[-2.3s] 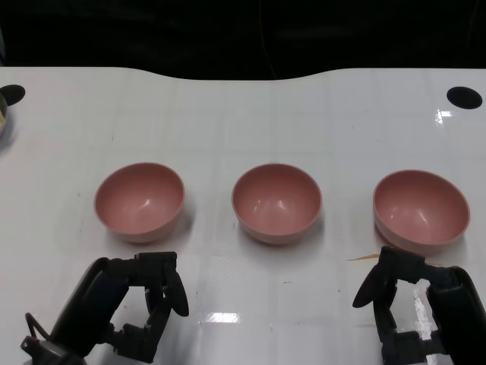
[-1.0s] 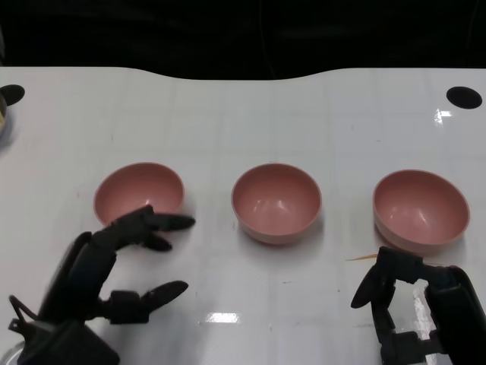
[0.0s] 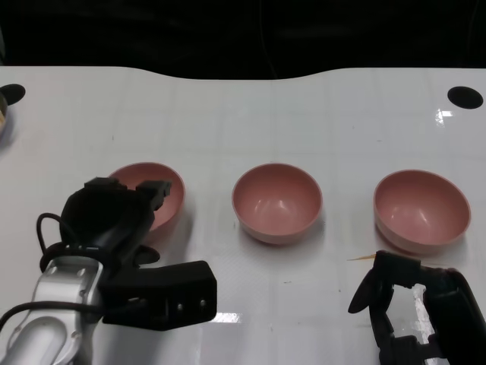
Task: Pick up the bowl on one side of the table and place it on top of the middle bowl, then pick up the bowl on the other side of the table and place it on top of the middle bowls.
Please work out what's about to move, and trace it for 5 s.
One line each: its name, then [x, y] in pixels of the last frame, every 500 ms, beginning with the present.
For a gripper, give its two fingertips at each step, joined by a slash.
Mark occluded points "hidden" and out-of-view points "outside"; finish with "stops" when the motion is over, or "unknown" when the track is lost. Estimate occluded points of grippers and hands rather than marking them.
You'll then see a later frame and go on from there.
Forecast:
pink bowl: [140, 202] [146, 193] [167, 163] [198, 145] [237, 162] [276, 180] [283, 195] stops
left gripper: [159, 256]/[162, 205] [160, 244]/[165, 216] [181, 214]/[186, 190] [209, 197]/[214, 171] [241, 213]/[247, 185] [272, 229]/[280, 199] [267, 247]/[303, 193] [268, 278]/[306, 196] [278, 284]/[309, 192] [276, 263]/[294, 166] [243, 236]/[256, 174]
right gripper: [373, 298]/[349, 312] [372, 286]/[350, 294] [372, 272]/[352, 275] [368, 274]/[348, 278] [368, 278]/[348, 285] [368, 283]/[348, 291] [366, 290]/[346, 295] [366, 295]/[346, 300] [366, 298]/[345, 302] [364, 300]/[343, 305] [363, 303]/[342, 308]

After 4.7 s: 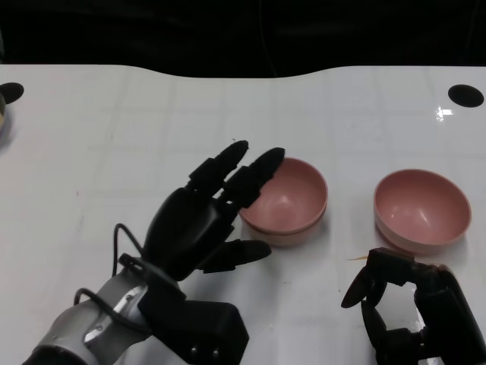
pink bowl: [421, 211] [421, 211] [421, 211] [421, 211] [421, 211] [421, 211] [422, 211] [424, 203] [410, 167] [373, 140] [333, 159]
left gripper: [270, 249]/[283, 151] [225, 227]/[238, 189] [173, 272]/[191, 283] [157, 283]/[167, 293] [161, 285]/[172, 291] [164, 285]/[176, 292] [165, 284]/[177, 291] [165, 284]/[177, 290] [167, 284]/[179, 291] [170, 287]/[182, 294] [175, 290]/[188, 297]
right gripper: [364, 301]/[342, 306] [362, 303]/[341, 309] [363, 300]/[342, 306] [365, 282]/[341, 271] [377, 268]/[374, 197] [399, 270]/[393, 190] [409, 271]/[395, 211] [407, 258]/[394, 218] [392, 217]/[388, 192] [359, 193]/[355, 168] [332, 209]/[317, 179]

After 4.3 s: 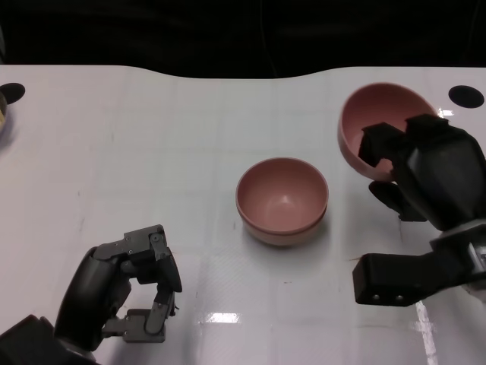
pink bowl: [389, 132] [349, 152] [310, 171] [278, 187] [276, 193] [275, 199] [274, 200] [276, 196] [279, 192] stops
left gripper: [168, 285]/[180, 292] [173, 289]/[186, 296] [179, 292]/[191, 300] [183, 295]/[196, 303] stops
right gripper: [370, 186]/[370, 164] [343, 202]/[332, 175] [316, 218]/[294, 185] [294, 231]/[263, 190] [291, 230]/[259, 176] [288, 230]/[255, 162] [289, 247]/[256, 174] [291, 267]/[260, 193] [290, 274]/[262, 202] [291, 272]/[265, 206] [302, 275]/[279, 221]

